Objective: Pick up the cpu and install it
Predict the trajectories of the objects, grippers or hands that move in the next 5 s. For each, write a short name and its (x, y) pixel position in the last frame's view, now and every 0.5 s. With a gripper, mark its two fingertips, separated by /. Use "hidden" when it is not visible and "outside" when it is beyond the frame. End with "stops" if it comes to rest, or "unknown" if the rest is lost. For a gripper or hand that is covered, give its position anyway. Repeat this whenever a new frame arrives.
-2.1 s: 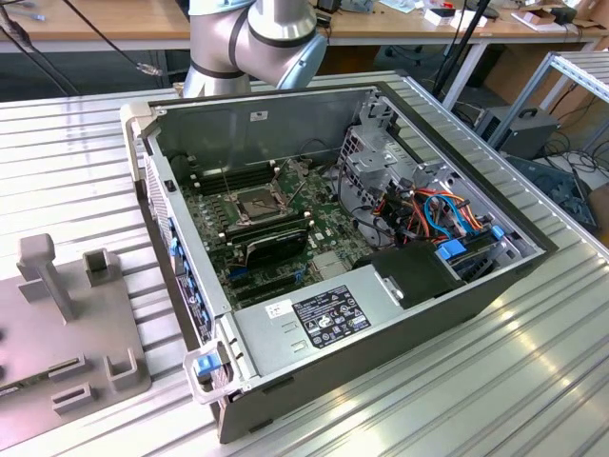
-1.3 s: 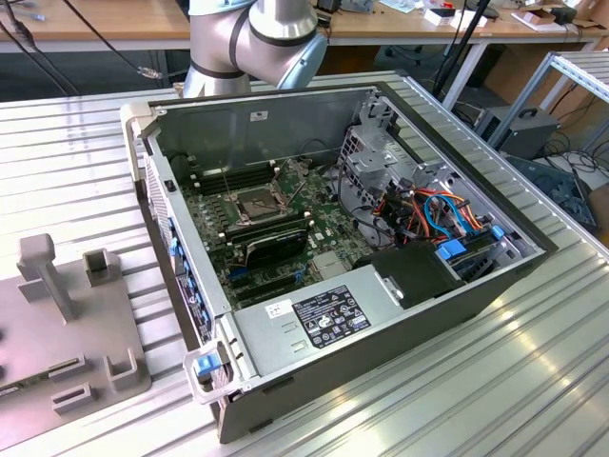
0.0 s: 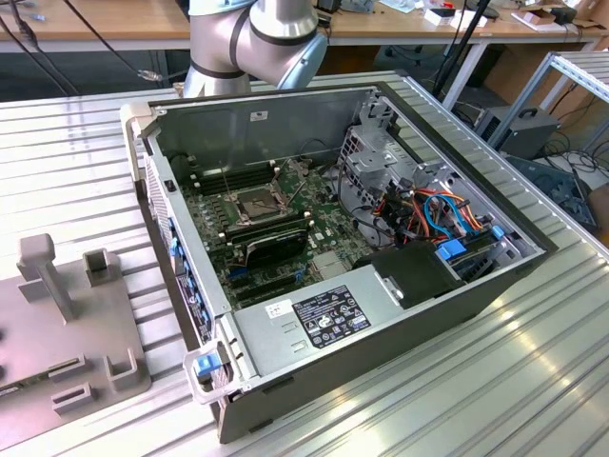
gripper: outside outside outside outside outside outside (0, 239)/outside (12, 236)/outside (26, 233)/outside (32, 232)/outside (32, 231)/outside

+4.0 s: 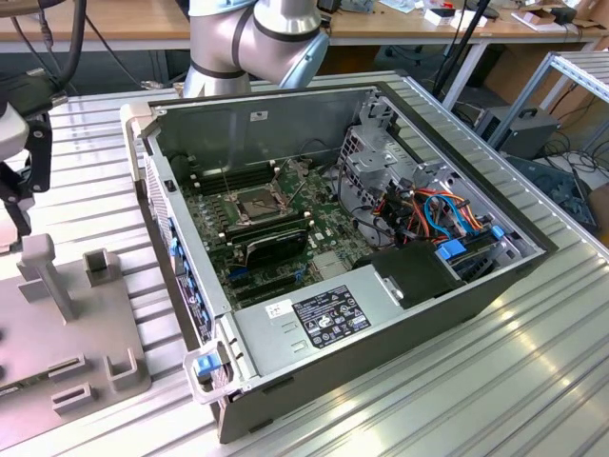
square silver CPU chip: (0, 234) (0, 233) (0, 233) (0, 232) (2, 231) (6, 230) (15, 228) (17, 228) (17, 228) (21, 226) (29, 224)
gripper: (26, 233)/outside (32, 232)/outside (32, 231)/outside (33, 231)/outside (35, 231)/outside (41, 230)/outside (51, 227)/outside (51, 227)/outside (52, 227)/outside (55, 226)/outside (63, 225)/(2, 239)

